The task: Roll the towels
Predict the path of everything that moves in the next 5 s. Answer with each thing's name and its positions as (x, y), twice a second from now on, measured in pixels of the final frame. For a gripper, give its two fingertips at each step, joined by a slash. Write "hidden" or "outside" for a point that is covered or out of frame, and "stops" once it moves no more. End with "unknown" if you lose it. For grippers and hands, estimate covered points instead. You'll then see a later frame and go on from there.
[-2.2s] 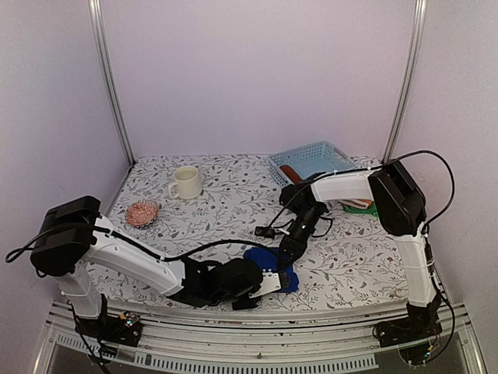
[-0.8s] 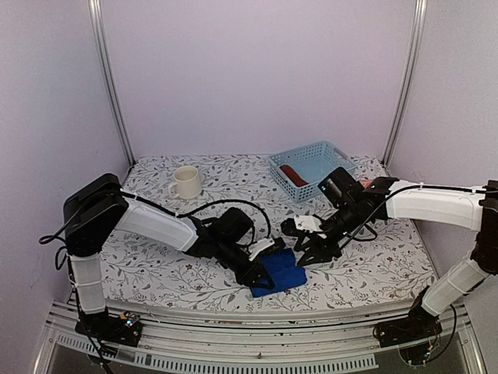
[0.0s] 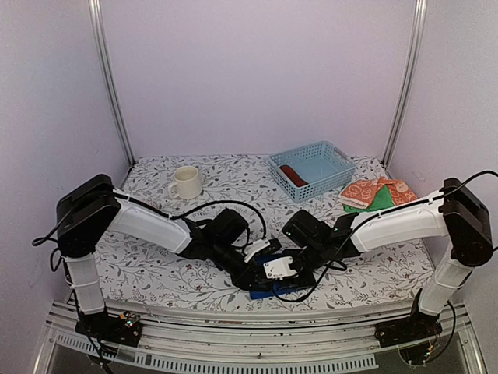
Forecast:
blue towel: (276, 276) (277, 277) (279, 275) (280, 276) (280, 278) (277, 279) (275, 278) (273, 277) (266, 275) (259, 277) (262, 281)
robot's left gripper: (266, 283)/(269, 289) (234, 266)/(241, 281) (261, 272)/(266, 294) (271, 274)/(272, 288) (270, 284)/(271, 291) (266, 279)/(268, 283) (266, 279)/(268, 281) (263, 277)/(265, 279) (242, 264)/(251, 269) (219, 261)/(229, 269) (226, 267)/(237, 285)
robot's right gripper: (279, 288)/(277, 280) (281, 283)/(280, 279) (283, 281)/(282, 279) (283, 281)/(282, 278) (297, 237)/(296, 229) (322, 246)/(321, 233) (297, 280)/(293, 260) (281, 285)/(277, 266) (271, 286)/(266, 268) (265, 284)/(262, 273) (269, 286)/(266, 279)

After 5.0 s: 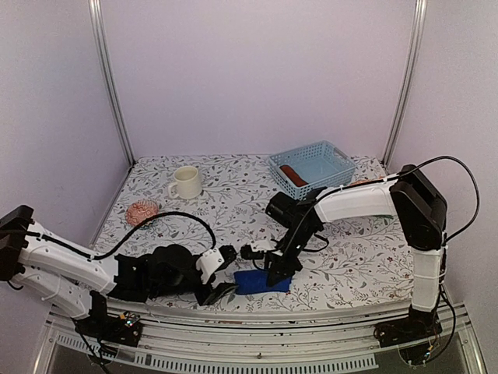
blue towel: (262, 281) (268, 287) (273, 280) (278, 263) (283, 246) (296, 207) (309, 168) (310, 163) (305, 168) stops
robot's left gripper: (227, 267)/(238, 286) (246, 271)/(255, 290) (249, 274)/(256, 292) (243, 268)/(252, 286) (226, 245)/(239, 263) (224, 246)/(238, 262) (226, 251)/(239, 267) (227, 254)/(240, 270) (228, 258)/(241, 274) stops
robot's right gripper: (270, 287)/(267, 279) (275, 290)/(273, 284) (276, 294)/(273, 283) (276, 290)/(274, 285) (287, 247)/(287, 241) (302, 165)/(307, 161) (315, 160)/(320, 157) (314, 174)/(319, 170) (306, 178)/(312, 175) (302, 182)/(311, 176) (302, 179)/(312, 173)

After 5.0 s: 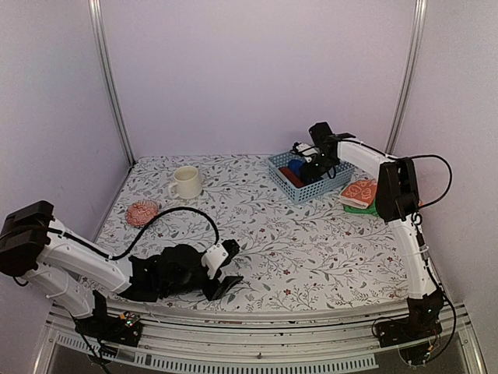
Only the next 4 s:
robot's left gripper: (230, 262)/(242, 277) (230, 262)/(242, 278) (230, 262)/(242, 278) (231, 262)/(243, 278) (233, 261)/(245, 277) (233, 262)/(245, 278) (230, 236)/(249, 252) (182, 148)/(215, 157) (171, 132)/(204, 139)
robot's right gripper: (302, 179)/(312, 173) (302, 176)/(312, 169) (309, 164)/(320, 157) (316, 169)/(326, 161) (312, 173)/(322, 166) (309, 174)/(319, 167) (318, 157)/(330, 149) (348, 136)/(367, 127) (364, 129)/(388, 126)

